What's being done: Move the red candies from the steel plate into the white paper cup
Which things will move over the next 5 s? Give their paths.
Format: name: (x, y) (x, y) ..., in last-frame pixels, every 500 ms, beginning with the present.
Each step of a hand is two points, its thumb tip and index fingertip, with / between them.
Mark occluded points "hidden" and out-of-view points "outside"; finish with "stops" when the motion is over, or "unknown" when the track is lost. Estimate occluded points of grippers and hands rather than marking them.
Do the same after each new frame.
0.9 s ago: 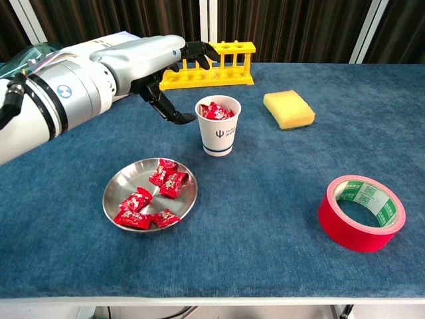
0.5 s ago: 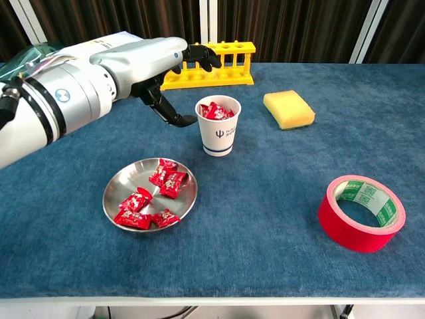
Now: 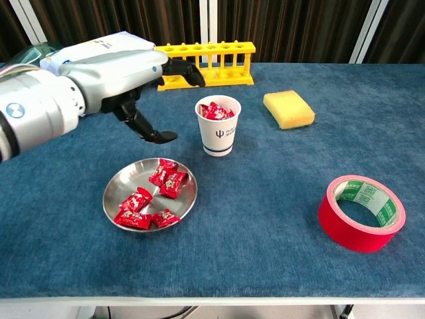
red wrapped candy: (136, 201) (136, 201) (136, 201) (135, 201) (135, 203) (132, 187) (156, 105) (196, 87) (204, 97) (208, 99) (209, 99)
red wrapped candy: (133, 219) (133, 219) (133, 219) (138, 219) (138, 220) (145, 216) stops
five-fingered robot hand: (176, 136)/(203, 85) (106, 193)/(140, 146) (112, 212)/(144, 168) (125, 212)/(145, 189) (128, 211)/(140, 193) (130, 193)/(137, 172) (157, 111)/(160, 89) (198, 92)/(197, 72) (209, 101)/(213, 70) (194, 99)/(203, 63) (133, 157)/(149, 130)

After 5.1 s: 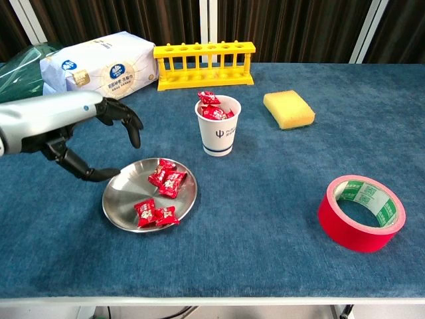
red wrapped candy: (167, 216) (167, 216) (167, 216) (163, 215) (153, 212) (127, 169) (148, 62) (212, 77) (214, 81) (211, 98) (219, 111)
red wrapped candy: (146, 213) (146, 213) (146, 212) (142, 211) (126, 206) stops
five-fingered robot hand: (119, 171)/(137, 147) (129, 222)/(155, 194) (155, 227)/(177, 204) (155, 226)/(170, 210) (157, 219)/(157, 211) (132, 175)/(131, 165) (155, 67)/(152, 56) (219, 82)/(217, 73) (221, 86)/(218, 78) (216, 102)/(214, 94) (222, 114)/(223, 104)

